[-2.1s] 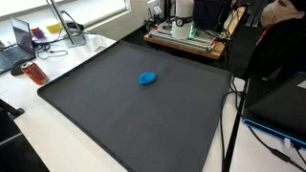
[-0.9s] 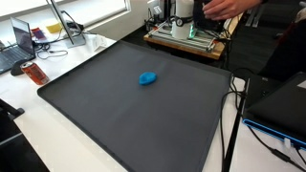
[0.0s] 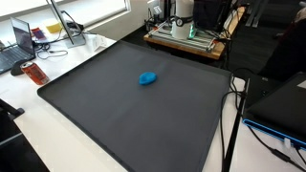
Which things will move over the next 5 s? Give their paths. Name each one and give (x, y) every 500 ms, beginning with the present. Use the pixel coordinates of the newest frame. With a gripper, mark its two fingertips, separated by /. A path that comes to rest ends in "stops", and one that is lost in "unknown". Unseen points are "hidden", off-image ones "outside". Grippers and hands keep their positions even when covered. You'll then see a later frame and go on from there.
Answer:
gripper: outside outside outside outside outside (152, 11)/(155, 11) (151, 37)/(154, 38) (153, 55)/(155, 57) (152, 55)/(154, 57) (151, 69)/(153, 71) (150, 78)/(152, 79)

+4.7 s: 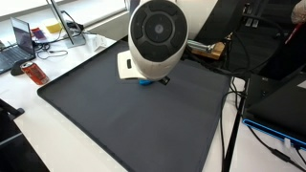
gripper: (150, 73)/(152, 75) (151, 78)/(153, 80) (152, 77)/(154, 79) (150, 80)/(152, 82) (146, 84)/(148, 86) (142, 87)/(144, 89) (133, 90)/(135, 92) (131, 90)/(133, 92) (126, 88)/(128, 90) (124, 87)/(126, 88) (126, 85)/(128, 86)

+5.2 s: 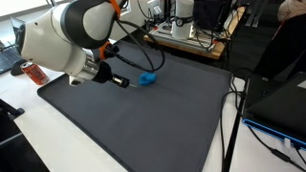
thin wooden stick: (132, 86) (133, 82) (133, 81) (134, 79) (136, 76) (138, 74) (139, 73) (139, 71) (138, 69) (139, 67) (139, 65)
gripper: (126, 83)/(128, 84) (126, 78)/(128, 78) (127, 78)/(128, 78) (128, 75)/(129, 75) (132, 71)/(133, 71) (135, 68)/(136, 69) (137, 67)/(138, 68) (138, 65)/(138, 66) (137, 63)/(137, 63) (139, 60)/(139, 60) (144, 60)/(145, 61)

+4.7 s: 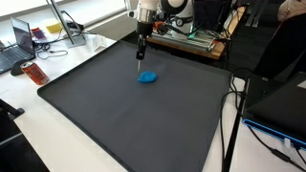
thin wooden stick: (139, 65) (139, 65) (139, 64) (138, 62) (139, 59) (141, 57) (138, 52) (137, 49) (139, 49) (142, 52) (145, 54)
gripper: (140, 59)/(140, 60) (144, 60)/(145, 61) (140, 58)/(141, 59) (140, 55)/(140, 56) (141, 52)/(141, 53) (142, 50)/(143, 51) (140, 45)/(139, 45) (140, 42)/(139, 42) (140, 40)/(138, 40) (140, 41)/(138, 41) (147, 47)/(146, 47)

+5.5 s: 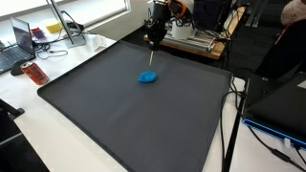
thin wooden stick: (151, 58) (153, 65) (143, 58) (140, 54) (144, 57) (147, 62) (147, 66) (143, 68) (140, 71) (141, 73) (141, 75)
gripper: (154, 50)/(152, 50) (156, 57)/(154, 57) (143, 48)/(141, 48) (142, 45)/(140, 46) (144, 47)/(142, 48) (147, 52)/(145, 53) (148, 58)/(146, 59) (143, 61)/(141, 61) (141, 63)/(139, 63) (141, 67)/(139, 67) (141, 69)/(139, 70)

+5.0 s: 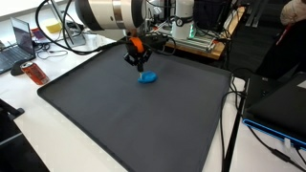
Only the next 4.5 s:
blue play dough: (148, 77) (148, 77) (148, 76) (150, 75) (152, 72) (148, 75) stops
thin wooden stick: (141, 75) (141, 76) (142, 73) (143, 68) (146, 62) (147, 59) (142, 55) (138, 56) (135, 59) (137, 62)
gripper: (141, 69)/(139, 70) (141, 70)/(139, 70) (142, 68)/(139, 69) (143, 61)/(141, 62) (146, 55)/(144, 56) (147, 51)/(145, 52) (142, 47)/(140, 48) (135, 45)/(133, 46) (132, 51)/(130, 52) (136, 54)/(134, 55)

